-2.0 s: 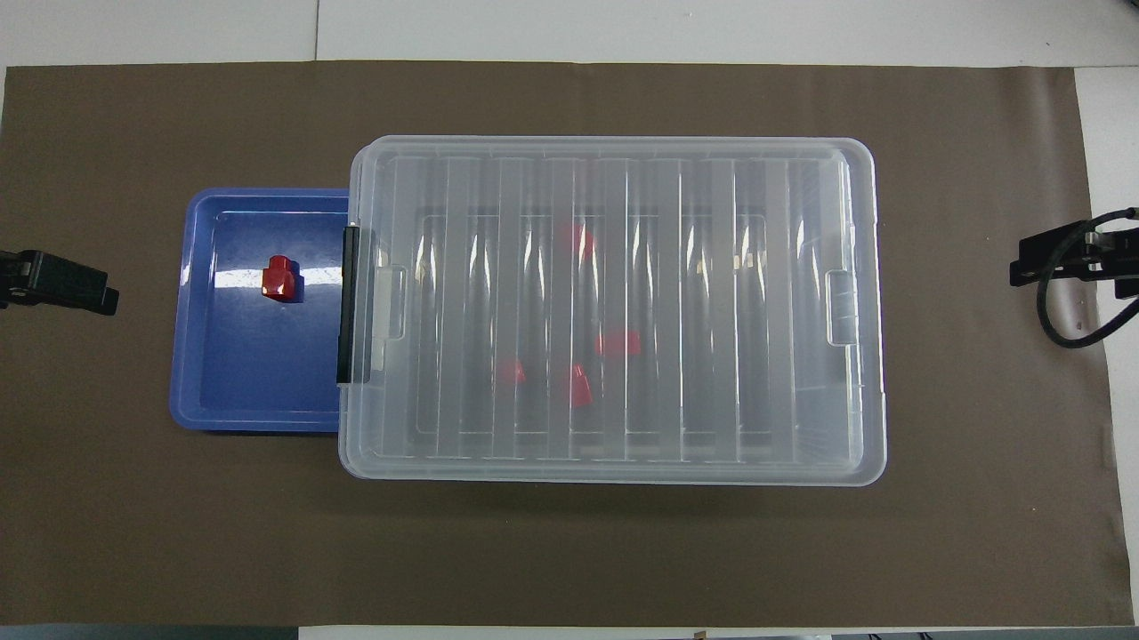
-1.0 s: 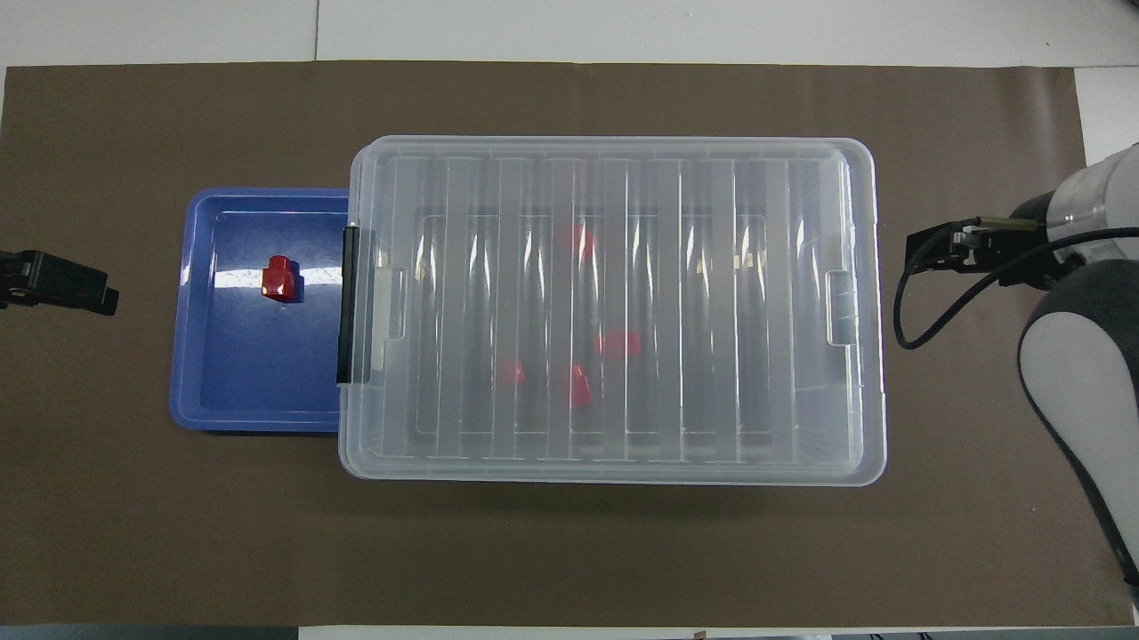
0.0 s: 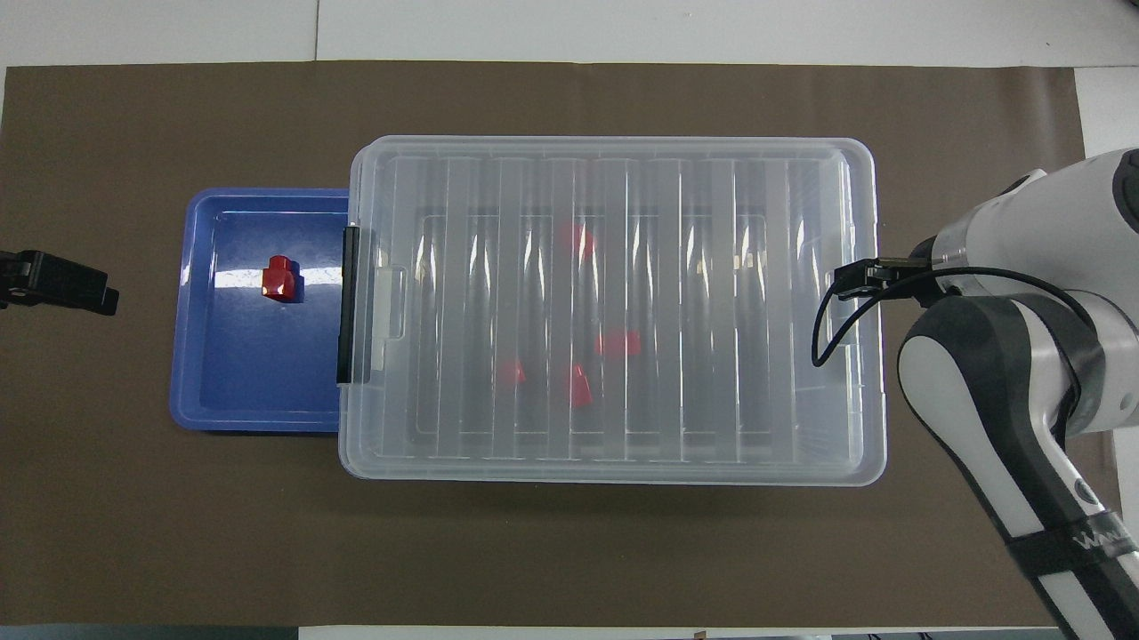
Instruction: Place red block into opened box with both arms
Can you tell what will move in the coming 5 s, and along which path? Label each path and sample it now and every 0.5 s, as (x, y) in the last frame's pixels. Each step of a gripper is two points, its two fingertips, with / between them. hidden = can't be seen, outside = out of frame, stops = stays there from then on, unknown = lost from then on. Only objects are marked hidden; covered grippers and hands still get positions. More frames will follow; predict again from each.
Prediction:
clear ribbed plastic lid: (616, 308) (631, 308) (682, 306) (728, 307) (766, 308) (786, 308) stops
red block: (279, 279) (279, 279) (279, 279) (279, 279) (279, 279) (279, 279) (279, 279) (279, 279) (268, 275) (246, 267) (271, 263)
robot's left gripper: (97, 299)/outside (97, 299)/outside (97, 299)/outside (97, 299)/outside (104, 296)/(1, 290) (176, 276)/(87, 271) (261, 279)/(188, 272) (294, 273)/(230, 267) (301, 285)/(250, 283) (278, 272)/(255, 272) (223, 274)/(193, 273)
robot's right gripper: (922, 296)/(847, 289) (948, 296)/(873, 293) (998, 289)/(924, 291) (1045, 289)/(970, 295) (1084, 291)/(1010, 301) (1104, 293)/(1029, 305) (1109, 287)/(1034, 300) (1081, 252)/(991, 258) (1087, 278)/(990, 280) (1087, 287)/(991, 288) (1098, 288)/(1002, 287)

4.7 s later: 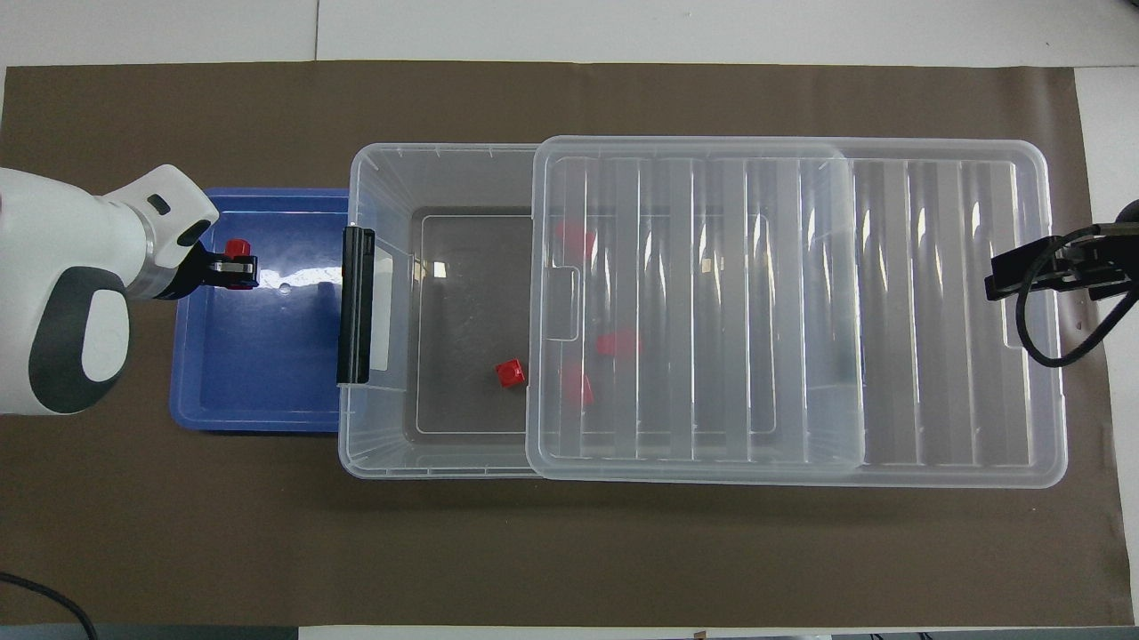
red block: (237, 263) (298, 263) hidden hidden hidden hidden (468, 268) stops
robot's left gripper: (246, 272)/(220, 272) (293, 277)/(263, 276) (446, 280)/(419, 281) (467, 268)/(443, 270) (475, 267)/(452, 269) (489, 268)/(449, 271) (489, 261)/(423, 265) (433, 274)/(354, 280) (285, 232)/(197, 240) (184, 227)/(89, 234) (119, 245)/(18, 249)
robot's right gripper: (1092, 288)/(996, 288) (1102, 288)/(1005, 287) (1109, 289)/(1013, 287) (1110, 289)/(1013, 287) (1110, 289)/(1013, 287) (1110, 289)/(1013, 287) (1115, 290)/(1018, 287) (1126, 291)/(1030, 288) outside/(1116, 289) (1109, 296)/(1108, 296) (1071, 298)/(1070, 298)

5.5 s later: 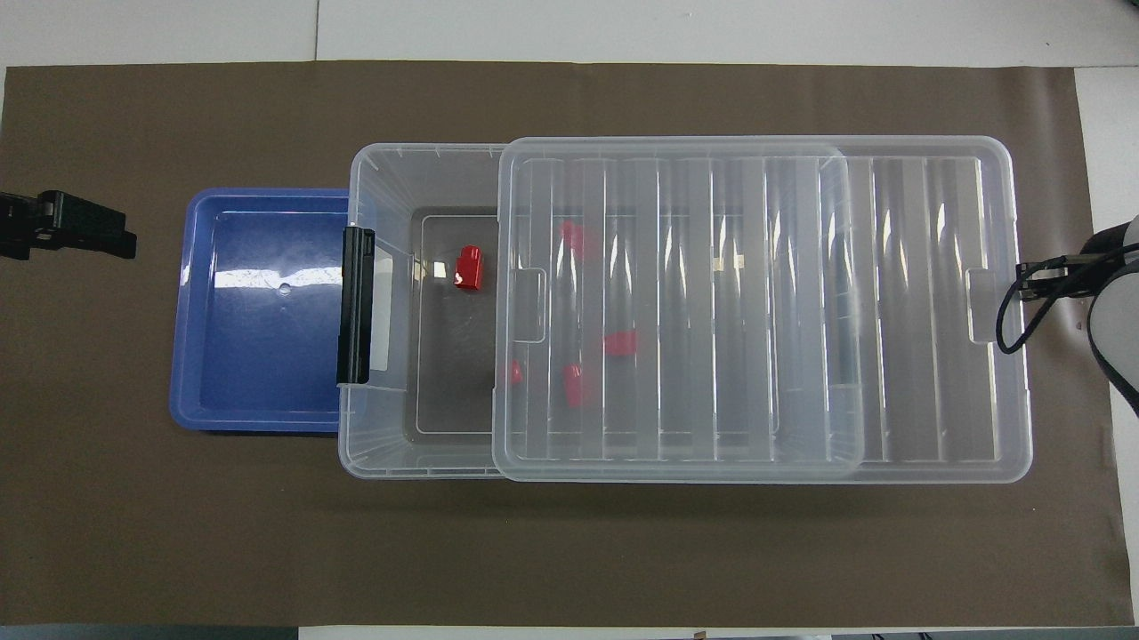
clear ribbed plastic lid: (760, 308) (699, 308) (654, 308) (631, 308) (624, 308) stops
robot's left gripper: (117, 242)/(15, 244) (125, 261)/(24, 262) (134, 268)/(36, 263) stops
robot's right gripper: (1021, 290)/(1020, 290) (957, 290)/(956, 290) (915, 291)/(914, 291) (892, 292)/(891, 292) (888, 292)/(887, 292) (884, 293)/(884, 293) (881, 293)/(880, 293) (904, 289)/(903, 289) (1024, 291)/(1006, 288) (1081, 292)/(989, 280) (1094, 293)/(995, 279)

